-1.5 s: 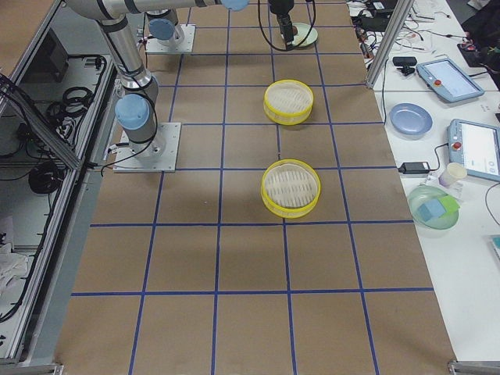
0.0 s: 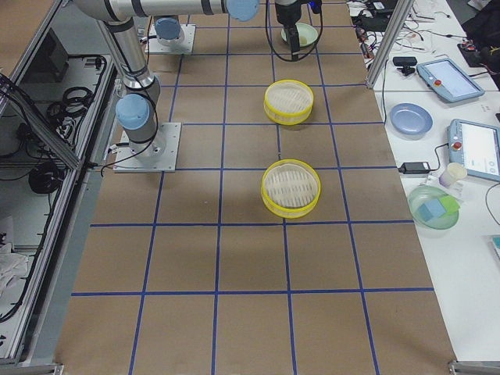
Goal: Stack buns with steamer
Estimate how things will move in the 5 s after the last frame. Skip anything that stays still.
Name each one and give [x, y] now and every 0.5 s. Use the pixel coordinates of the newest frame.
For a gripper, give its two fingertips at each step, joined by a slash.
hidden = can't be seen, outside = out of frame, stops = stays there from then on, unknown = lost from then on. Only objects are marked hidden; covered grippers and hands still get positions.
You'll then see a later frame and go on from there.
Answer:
yellow steamer basket: [291, 188] [291, 188] [291, 188] [291, 188] [291, 188] [291, 188] [290, 183] [289, 169] [290, 154] [291, 140] [292, 127]
white bun: [304, 34] [304, 34] [304, 34] [304, 34] [304, 34] [304, 33] [307, 36] [309, 49] hidden hidden hidden
robot's left gripper: outside [294, 4]/[299, 11] [299, 19]/[304, 25] [301, 32]/[308, 36] [301, 39]/[306, 42] [304, 35]/[305, 36] [310, 33]/[310, 33] [312, 48]/[313, 48] [298, 77]/[299, 77] [286, 89]/[289, 90] [289, 75]/[299, 77]
robot's right gripper: [290, 44]/[295, 59] [296, 69]/[300, 87] [301, 110]/[309, 129] [310, 158]/[321, 178] [309, 190]/[320, 209] [306, 201]/[313, 214] [304, 205]/[305, 207] [304, 188]/[305, 190] [307, 165]/[308, 167] [299, 151]/[300, 152] [298, 147]/[299, 148]

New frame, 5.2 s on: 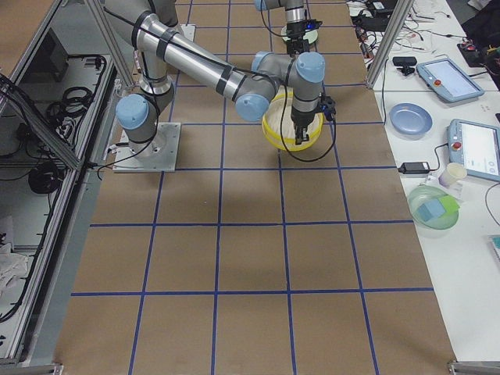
yellow steamer basket: [292, 123] [292, 111] [292, 99] [291, 88] stops
robot's left gripper: [295, 65]/[305, 66] [300, 32]/[306, 36] [294, 10]/[296, 19] [290, 16]/[291, 25] [292, 25]/[293, 34] [292, 31]/[293, 37] [294, 30]/[295, 32] [299, 22]/[300, 23] stops
robot's right gripper: [298, 142]/[298, 143] [294, 114]/[294, 115] [291, 97]/[291, 99] [292, 101]/[292, 102] [292, 106]/[292, 107] [291, 104]/[291, 105] [292, 104]/[292, 106] [291, 103]/[291, 109] [288, 103]/[288, 112] [283, 102]/[283, 110] [276, 102]/[276, 110]

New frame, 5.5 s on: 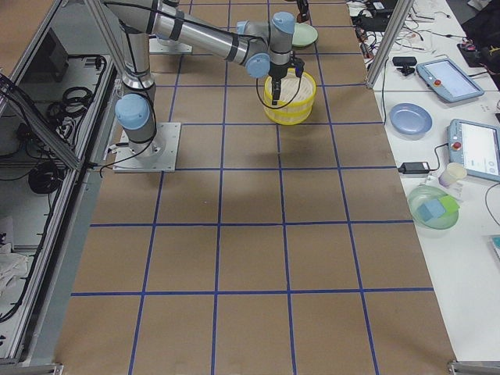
brown bun: [303, 18] [302, 17] [302, 15] [302, 19] [303, 28] [297, 45] [292, 63] [286, 74] [281, 80] stops
robot's left gripper: [304, 21]/[304, 22] [304, 20]/[304, 21] [303, 18]/[303, 19] [303, 19]/[304, 20] [304, 31]/[305, 32] [300, 52]/[301, 53] [293, 69]/[294, 70] [289, 73]/[295, 75] [286, 71]/[296, 73] [289, 57]/[298, 60] [294, 23]/[298, 30]
robot's right gripper: [274, 95]/[274, 104] [278, 79]/[279, 89] [271, 44]/[273, 56] [262, 39]/[265, 52] stops

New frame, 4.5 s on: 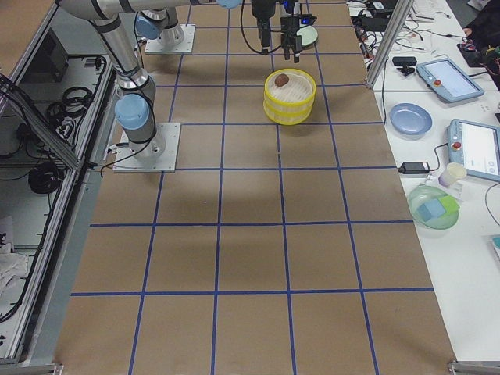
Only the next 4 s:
robot's left gripper: [289, 59]/[298, 62] [294, 25]/[299, 31] outside/[287, 0] outside outside outside stops

